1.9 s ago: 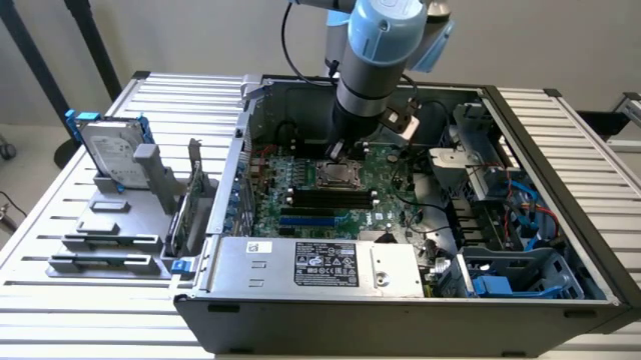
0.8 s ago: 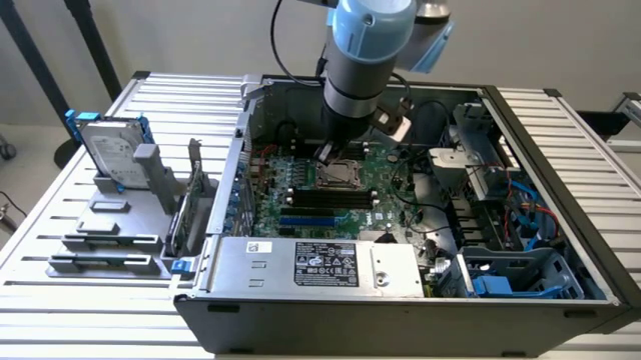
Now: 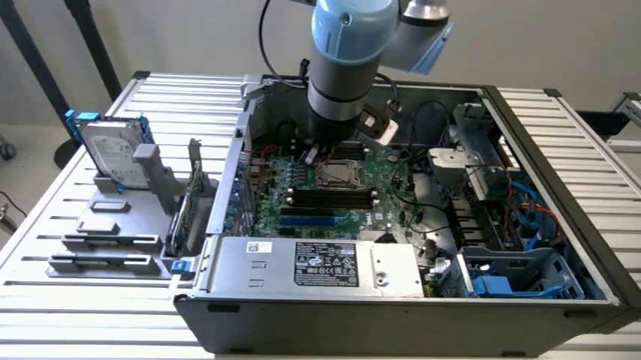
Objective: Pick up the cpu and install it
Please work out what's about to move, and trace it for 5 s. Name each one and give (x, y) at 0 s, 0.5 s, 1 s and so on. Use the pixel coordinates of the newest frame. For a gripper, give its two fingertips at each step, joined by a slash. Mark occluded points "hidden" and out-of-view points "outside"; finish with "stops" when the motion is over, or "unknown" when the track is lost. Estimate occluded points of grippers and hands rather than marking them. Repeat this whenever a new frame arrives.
gripper: (324, 165)/(324, 164) (320, 166)/(320, 166) (320, 168)/(320, 167) (319, 169)/(320, 169) (320, 171)/(320, 170) (320, 174)/(320, 174) (319, 176)/(320, 176) (316, 179)/(316, 179) (315, 183)/(315, 183) stops

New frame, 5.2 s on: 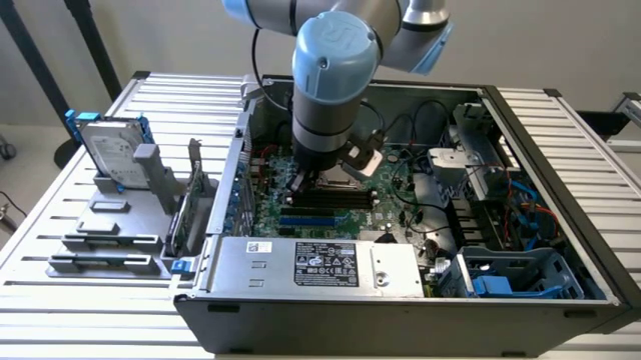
gripper: (312, 187)/(312, 187) (312, 188)/(312, 188) (312, 189)/(312, 188) (311, 190)/(312, 189) (311, 188)/(311, 188) (311, 182)/(311, 181) (311, 174)/(311, 174) (309, 170)/(310, 170) (308, 168)/(308, 168) stops

